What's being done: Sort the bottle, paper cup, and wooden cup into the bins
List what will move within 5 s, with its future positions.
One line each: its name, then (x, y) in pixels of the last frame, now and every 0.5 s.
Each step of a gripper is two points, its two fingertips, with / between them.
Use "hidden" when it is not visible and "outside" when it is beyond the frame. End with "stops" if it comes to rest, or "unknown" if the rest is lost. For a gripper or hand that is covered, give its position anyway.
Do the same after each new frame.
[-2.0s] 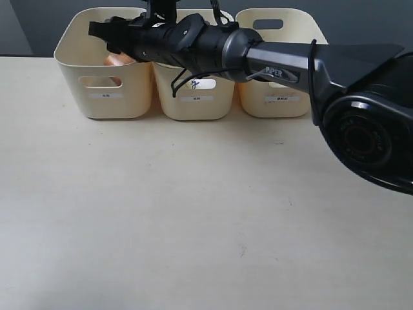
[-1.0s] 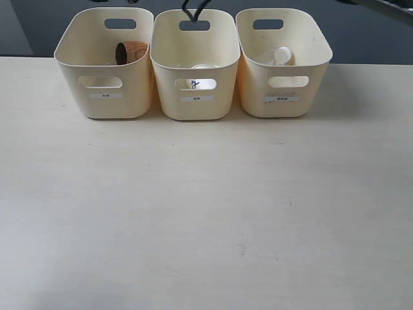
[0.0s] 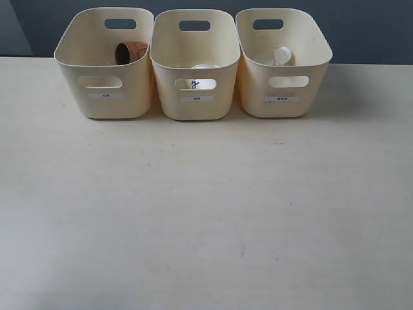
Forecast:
robot's right gripper: outside outside (367, 43)/(407, 11) (404, 151)/outside (372, 211)/(402, 179) (372, 212)/(400, 180) outside outside outside outside outside

